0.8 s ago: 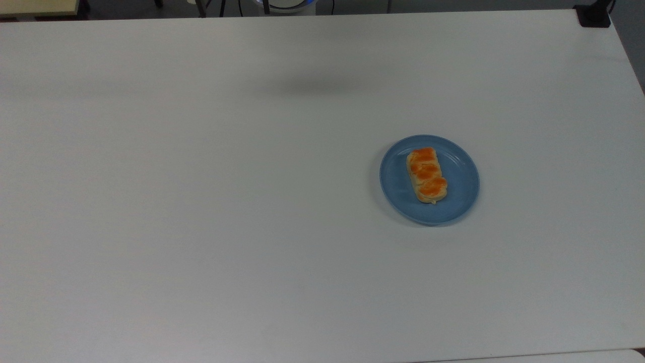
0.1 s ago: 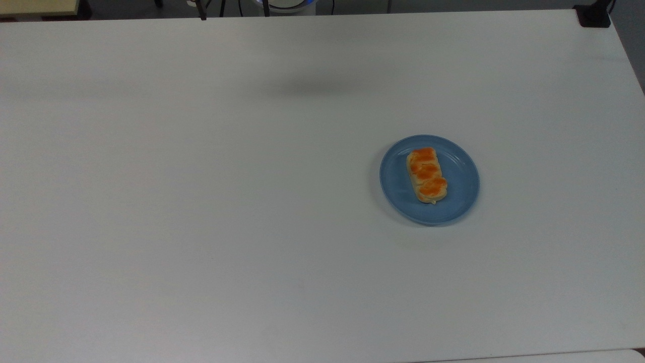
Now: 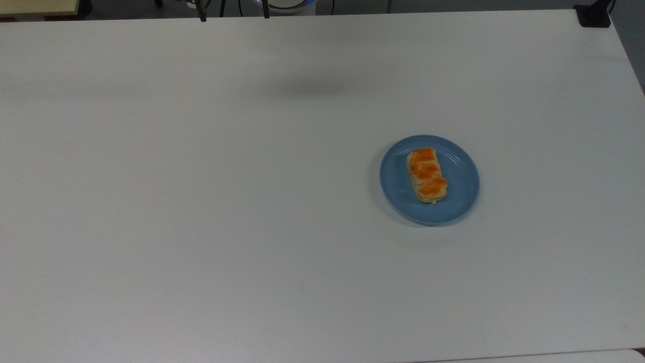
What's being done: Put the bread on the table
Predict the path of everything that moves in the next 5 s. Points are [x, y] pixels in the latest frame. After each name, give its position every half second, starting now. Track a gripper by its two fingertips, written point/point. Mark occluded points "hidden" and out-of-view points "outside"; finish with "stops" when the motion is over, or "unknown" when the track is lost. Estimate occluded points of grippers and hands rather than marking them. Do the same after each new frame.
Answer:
black robot gripper: [204, 21]/[267, 17] [199, 21]/[261, 19] [197, 21]/[259, 19] [198, 25]/[261, 22] [236, 56]/[298, 54] [308, 107]/[365, 107] [380, 155]/[430, 155] [396, 167]/[444, 166] [405, 172]/[447, 171] [414, 178]/[446, 176] [414, 174]/[440, 172]

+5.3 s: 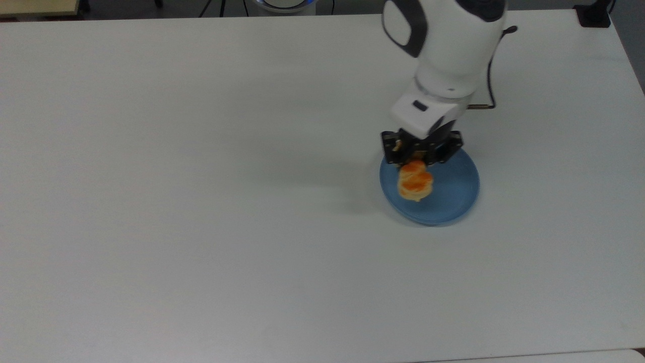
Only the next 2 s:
golden bread loaf: [413, 170] [312, 185] [279, 192] [273, 191] [273, 191]
black robot gripper: [399, 167]/[426, 167] [296, 185]/[324, 188] [256, 190]/[293, 194] [244, 163]/[291, 169] [241, 107]/[298, 116]

